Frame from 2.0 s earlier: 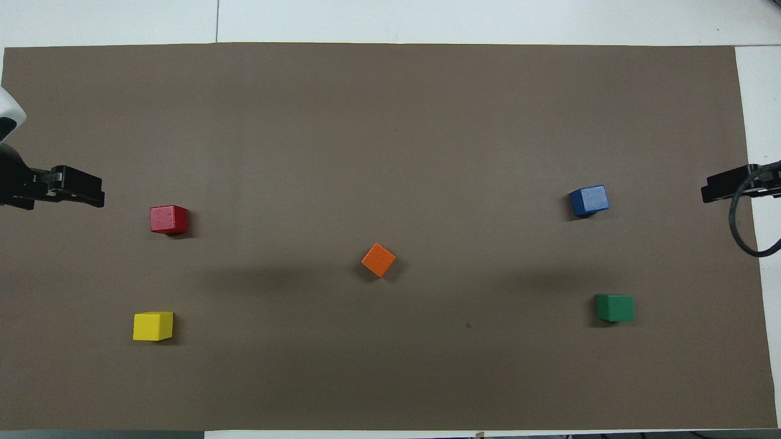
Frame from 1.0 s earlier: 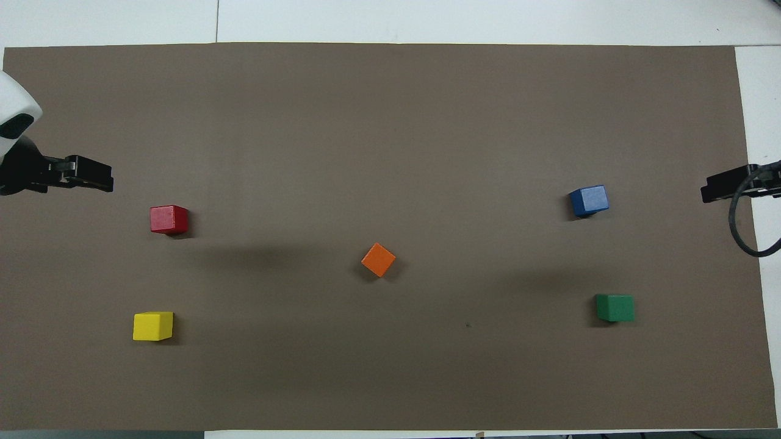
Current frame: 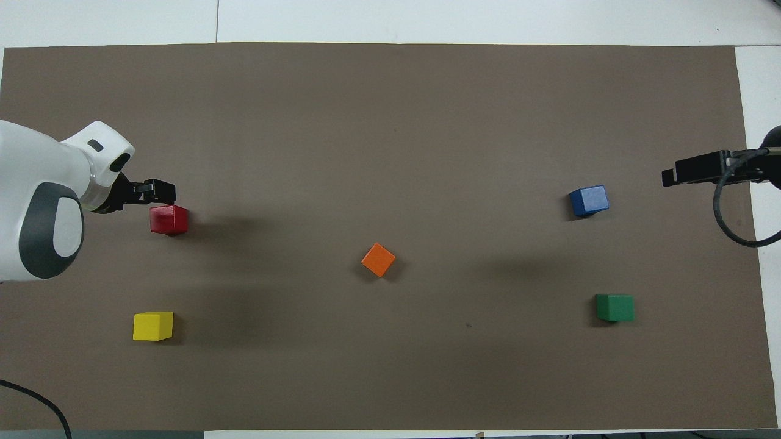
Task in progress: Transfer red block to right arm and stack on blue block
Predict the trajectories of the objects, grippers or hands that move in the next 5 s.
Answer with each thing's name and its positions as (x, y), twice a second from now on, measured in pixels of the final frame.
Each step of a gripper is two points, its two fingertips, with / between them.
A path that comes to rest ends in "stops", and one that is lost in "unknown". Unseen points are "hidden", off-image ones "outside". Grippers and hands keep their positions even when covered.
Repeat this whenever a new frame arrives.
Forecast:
red block: (170, 220) (170, 220) (170, 220) (171, 220) (197, 233) (224, 247) (278, 244) (343, 234) (403, 229) (430, 232) (439, 235)
robot's left gripper: (168, 197)/(120, 203) (183, 216)/(139, 221) (190, 218)/(147, 223) (185, 221)/(160, 225) (186, 205)/(163, 221) (224, 226)/(205, 255) (292, 226)/(278, 261) (381, 207)/(381, 244) (410, 205)/(420, 240) (435, 211)/(447, 244) (447, 214)/(459, 247)
robot's right gripper: (717, 177)/(665, 178) (634, 158)/(612, 153) (571, 179)/(583, 168) (543, 200)/(573, 187) (540, 196)/(582, 183) (501, 201)/(540, 188) (470, 211)/(505, 198) (454, 215)/(486, 204) (445, 217)/(471, 206) stops

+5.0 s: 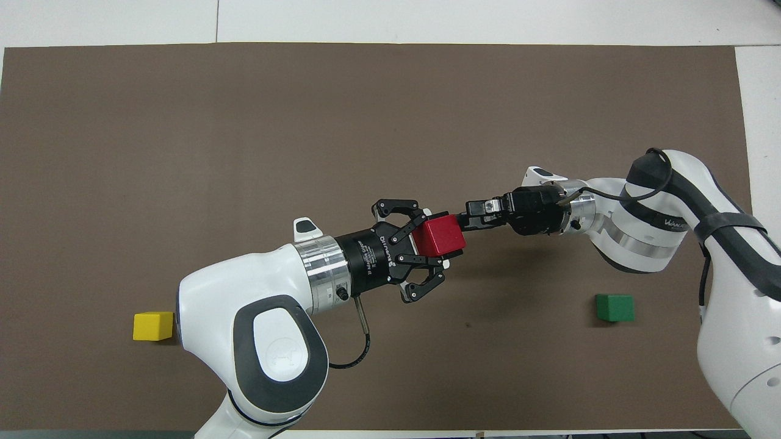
red block: (439, 235) (452, 228) (463, 223) (465, 222) (464, 222) (464, 222) (464, 222) (463, 222) (461, 221) (460, 221) (454, 212)
robot's left gripper: (447, 214)/(460, 246) (459, 208)/(472, 240) (471, 201)/(483, 232) (471, 200)/(483, 232) (470, 200)/(482, 231) (470, 200)/(482, 231) (470, 200)/(482, 231) (470, 200)/(482, 231) (464, 193)/(482, 241) (457, 186)/(478, 241) (419, 159)/(437, 214)
robot's right gripper: (442, 221)/(468, 209) (442, 220)/(468, 209) (441, 219)/(466, 208) (436, 221)/(458, 210) (434, 218)/(447, 212) (433, 218)/(446, 212) (433, 218)/(446, 212) (433, 218)/(446, 211) (431, 215)/(443, 207) (430, 214)/(442, 207) (428, 203)/(439, 195)

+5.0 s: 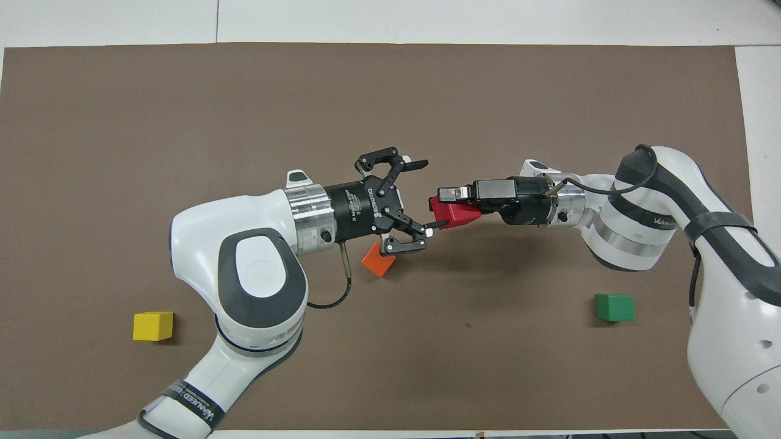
red block: (454, 211) (475, 198) (504, 185) (557, 174) (607, 172) (626, 169) (615, 170) (601, 179) (596, 186) (596, 190) (600, 194)
robot's left gripper: (412, 155)/(430, 210) (320, 134)/(329, 189) (255, 158)/(248, 211) (199, 204)/(162, 228) (142, 225)/(89, 228) (104, 222)/(40, 219) (101, 220)/(35, 216) (101, 205)/(36, 201) stops
robot's right gripper: (429, 203)/(439, 195) (439, 192)/(444, 183) (479, 176)/(474, 166) (549, 167)/(532, 159) (611, 166)/(585, 166) (637, 157)/(608, 160) (617, 152)/(588, 158) (608, 160)/(581, 165) (602, 168)/(576, 173) (601, 176)/(575, 181) (607, 180)/(580, 185)

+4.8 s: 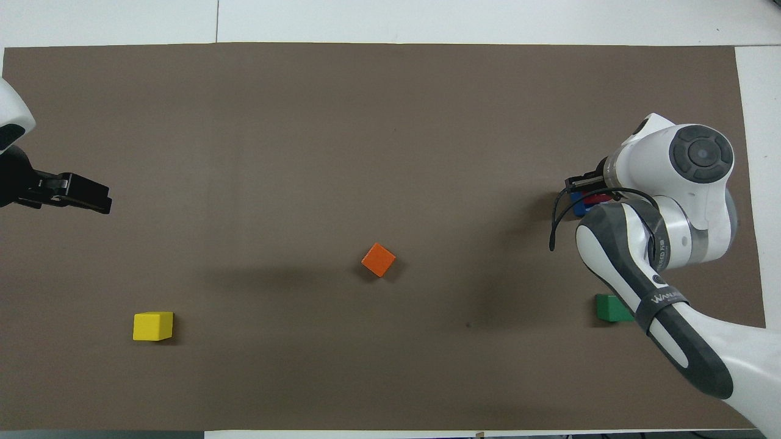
robot's right gripper: (605, 178)/(578, 183) (607, 186)/(580, 190) (613, 185)/(586, 189) (612, 184)/(585, 188) (614, 185)/(588, 189) (621, 184)/(586, 190) (628, 181)/(583, 188) (627, 161)/(581, 163) (661, 173)/(608, 174) (735, 205)/(669, 208) (763, 199)/(695, 202)

